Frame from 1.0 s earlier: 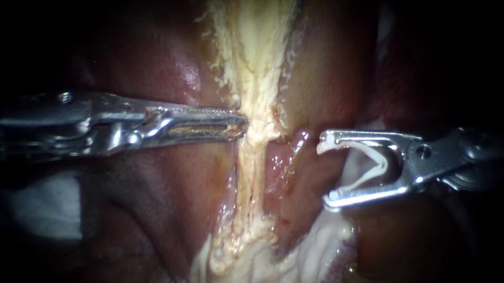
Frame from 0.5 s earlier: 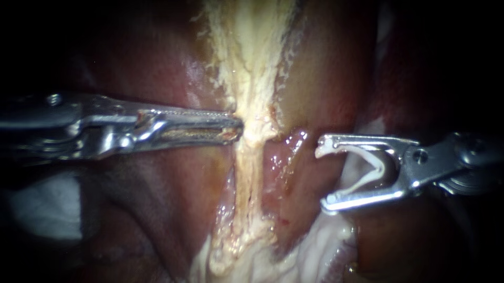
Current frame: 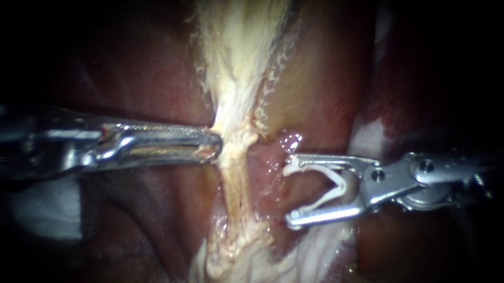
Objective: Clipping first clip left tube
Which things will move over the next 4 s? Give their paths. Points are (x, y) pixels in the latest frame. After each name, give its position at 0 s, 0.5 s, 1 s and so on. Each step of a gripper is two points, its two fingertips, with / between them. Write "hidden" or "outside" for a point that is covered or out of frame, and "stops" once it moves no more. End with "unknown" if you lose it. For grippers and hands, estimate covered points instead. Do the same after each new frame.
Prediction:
white surgical clip: (317, 189) (280, 216) (264, 219) (248, 222) (239, 222) (237, 222) (233, 239) (219, 242) (207, 245)
left gripper: (221, 146)/(217, 141) (202, 139)/(198, 134) (202, 141)/(198, 136) (202, 144)/(198, 138) (206, 148)/(202, 142) (206, 151)/(202, 145) (206, 148)/(202, 143) stops
right gripper: (288, 160)/(288, 223) (253, 188)/(254, 247) (238, 193)/(239, 250) (223, 197)/(224, 252) (215, 198)/(214, 252) (214, 198)/(212, 252) (209, 212)/(208, 269) (193, 218)/(195, 272) (180, 222)/(185, 274)

